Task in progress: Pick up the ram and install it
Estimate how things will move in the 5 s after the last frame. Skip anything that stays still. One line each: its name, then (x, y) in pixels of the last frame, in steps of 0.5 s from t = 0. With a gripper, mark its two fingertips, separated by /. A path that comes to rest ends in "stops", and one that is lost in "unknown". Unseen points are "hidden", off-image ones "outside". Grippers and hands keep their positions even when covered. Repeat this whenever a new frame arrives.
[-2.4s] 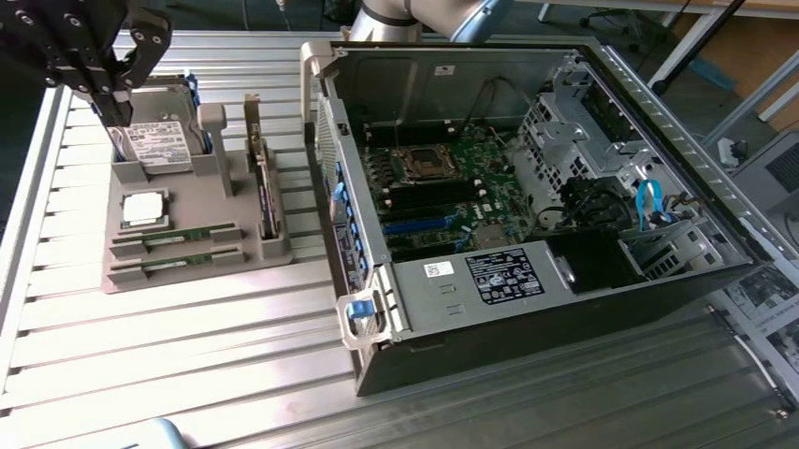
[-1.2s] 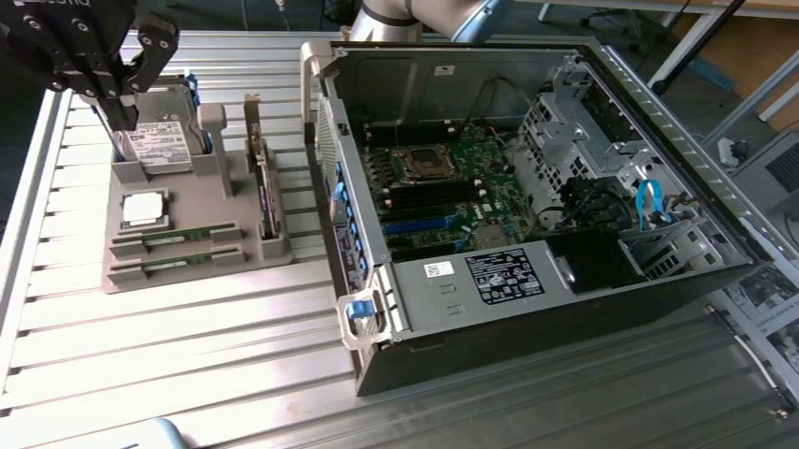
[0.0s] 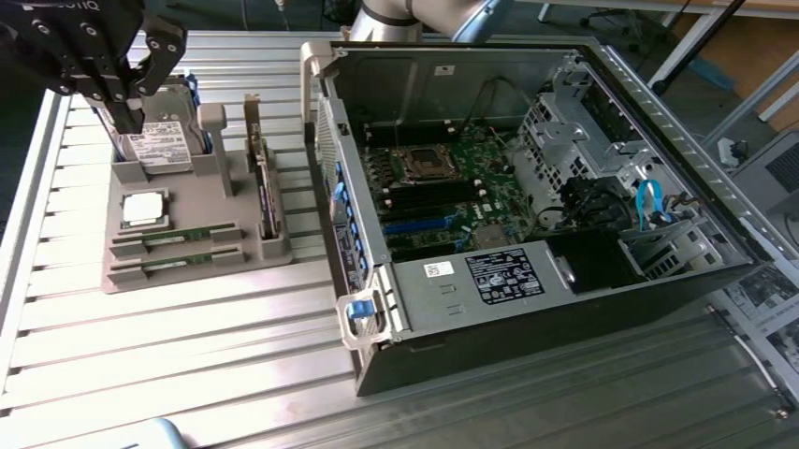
gripper: (134, 126)/(133, 126) (138, 127)/(137, 127) (141, 127)/(140, 127) (147, 127)/(146, 127) (154, 128)/(153, 128) (164, 128)/(163, 128) (173, 128)/(172, 128) (178, 128)/(178, 128) (180, 128)/(180, 129) stops

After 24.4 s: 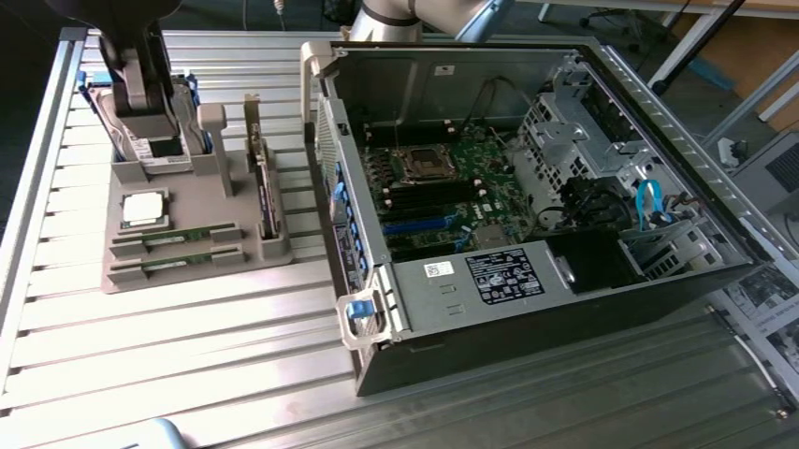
gripper: (166, 138)/(168, 150) (166, 132)/(169, 155) (163, 135)/(166, 158) (161, 138)/(164, 161) (161, 143)/(163, 166) (161, 145)/(164, 168) (161, 147)/(164, 170) (162, 149)/(165, 172) stops

